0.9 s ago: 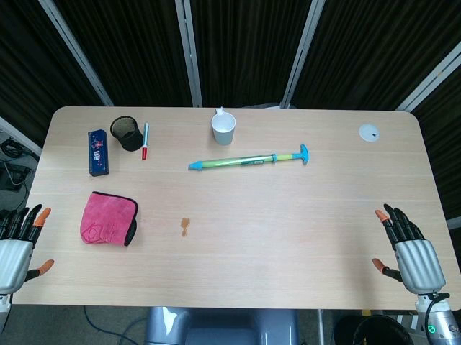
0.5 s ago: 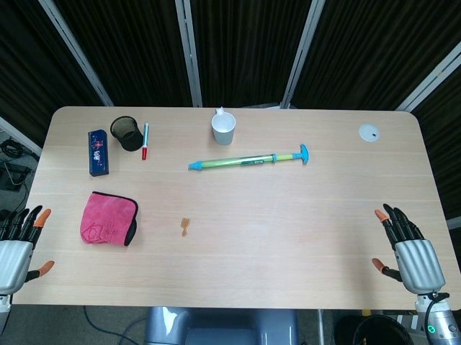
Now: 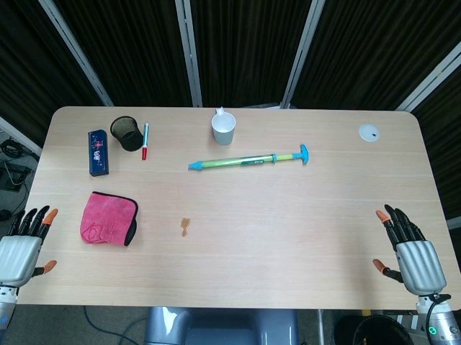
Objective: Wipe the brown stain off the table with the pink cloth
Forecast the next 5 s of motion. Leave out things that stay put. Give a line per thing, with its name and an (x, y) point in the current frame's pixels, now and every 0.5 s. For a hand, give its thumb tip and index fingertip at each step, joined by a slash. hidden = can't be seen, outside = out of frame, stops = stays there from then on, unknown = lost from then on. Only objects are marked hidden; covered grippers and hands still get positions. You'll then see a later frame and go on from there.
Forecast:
pink cloth with black trim: (109, 218) (109, 218) (111, 218) (121, 221) (155, 215) (197, 220) (202, 231) (163, 221) (136, 214) (164, 223) (211, 236)
left robot hand: (55, 262)/(56, 210) (73, 250)/(83, 203) (88, 241)/(102, 198) (105, 232)/(115, 205) (141, 220)/(151, 202) (184, 224)/(194, 206) (189, 231)/(202, 215) (150, 224)/(161, 206) (122, 217)/(134, 199) (150, 225)/(162, 207) (200, 236)/(212, 221)
right robot hand: (374, 260)/(377, 211) (374, 259)/(378, 210) (374, 258)/(379, 209) (375, 258)/(380, 209) (375, 257)/(382, 208) (377, 257)/(385, 207) (377, 257)/(387, 207) (377, 257)/(385, 208) (376, 256)/(384, 207) (376, 256)/(385, 206) (378, 255)/(388, 206)

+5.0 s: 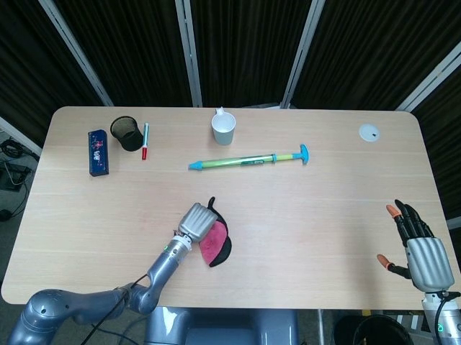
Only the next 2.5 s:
pink cloth with black trim: (211, 236) (201, 226) (169, 190) (126, 200) stops
left robot hand: (200, 236)/(212, 221) (189, 227)/(201, 210) (154, 194)/(163, 177) (107, 205)/(114, 180) (87, 216)/(88, 165) (61, 241)/(56, 188)

